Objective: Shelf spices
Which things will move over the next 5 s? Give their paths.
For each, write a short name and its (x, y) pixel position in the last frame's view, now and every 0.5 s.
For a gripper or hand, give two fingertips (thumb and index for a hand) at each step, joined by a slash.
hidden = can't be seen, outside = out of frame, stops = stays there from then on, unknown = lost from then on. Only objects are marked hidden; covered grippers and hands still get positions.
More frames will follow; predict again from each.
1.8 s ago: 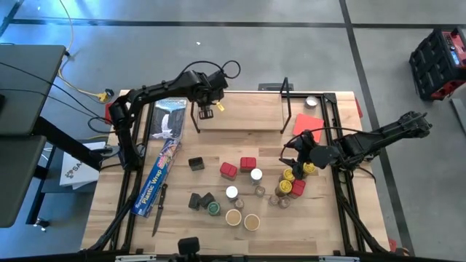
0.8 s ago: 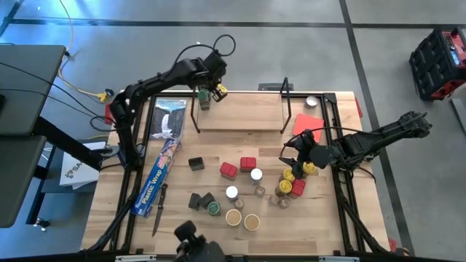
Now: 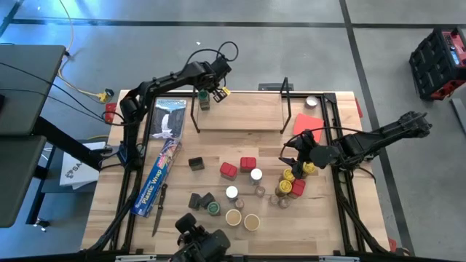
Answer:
robot's left gripper: (211, 83)/(211, 83) (212, 82)/(212, 82) (216, 108)/(216, 108) (214, 170)/(214, 171) (216, 201)/(210, 212) (224, 206)/(210, 212) (223, 205)/(208, 208) (222, 209)/(210, 213) (225, 208)/(217, 213) (227, 209)/(221, 217) (225, 202)/(218, 216)

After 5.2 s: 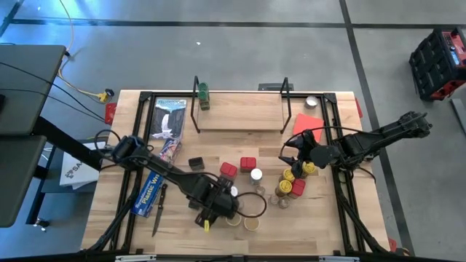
robot's left gripper: (225, 198)/(218, 213) (225, 199)/(216, 213) (224, 199)/(216, 212) (225, 200)/(220, 210) (221, 183)/(218, 193) (223, 130)/(222, 140) (214, 102)/(215, 111) (212, 110)/(213, 118) (210, 109)/(211, 118) (205, 102)/(206, 112) (202, 100)/(202, 111)

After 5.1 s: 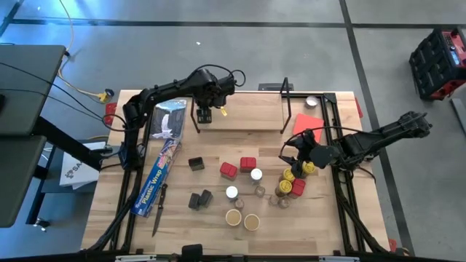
human hand: outside outside outside outside outside outside outside outside (191, 258)/(200, 241) (187, 254)/(198, 237) (185, 250)/(195, 232)
robot's left gripper: (202, 100)/(202, 111) (200, 101)/(200, 111) (197, 100)/(202, 112) (193, 151)/(199, 163) (188, 154)/(194, 167) (197, 157)/(200, 167) (211, 155)/(213, 160) (241, 114)/(242, 120) (227, 94)/(227, 100) (223, 91)/(224, 97) (221, 90)/(222, 96)

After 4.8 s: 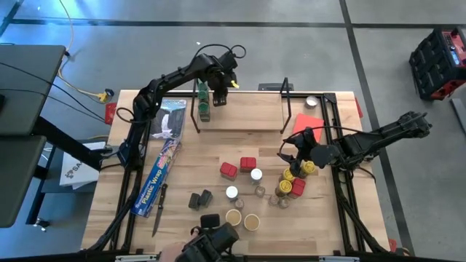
human hand: (185, 251)/(196, 234) (185, 248)/(195, 228) (185, 248)/(193, 227) (186, 248)/(195, 228) (189, 247)/(200, 228) (191, 247)/(203, 228) (190, 247)/(201, 229) outside outside outside outside
robot's left gripper: (221, 89)/(222, 95) (219, 91)/(220, 97) (216, 87)/(217, 97) (212, 85)/(213, 94) (227, 84)/(228, 93) (227, 86)/(228, 90) (224, 86)/(225, 89) (231, 101)/(231, 105) (219, 155)/(220, 159) (191, 195)/(198, 201) (182, 209)/(197, 214)

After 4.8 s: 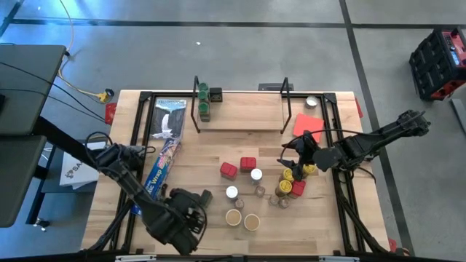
robot's left gripper: (180, 205)/(194, 212) (186, 200)/(200, 205) (189, 198)/(198, 203) (183, 182)/(188, 186) (220, 142)/(222, 148) (227, 108)/(226, 113) (223, 100)/(222, 106) (223, 101)/(223, 108) (216, 95)/(216, 105) (225, 95)/(226, 104) (231, 103)/(231, 106)

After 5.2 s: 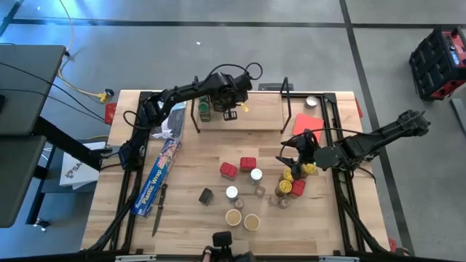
robot's left gripper: (229, 102)/(229, 103) (227, 97)/(227, 98) (232, 103)/(232, 104) (225, 104)/(225, 105) (226, 113)/(226, 114) (220, 111)/(220, 111) (226, 110)/(226, 111) (221, 163)/(222, 164) (198, 198)/(206, 204) (202, 192)/(214, 200) (201, 195)/(211, 203)

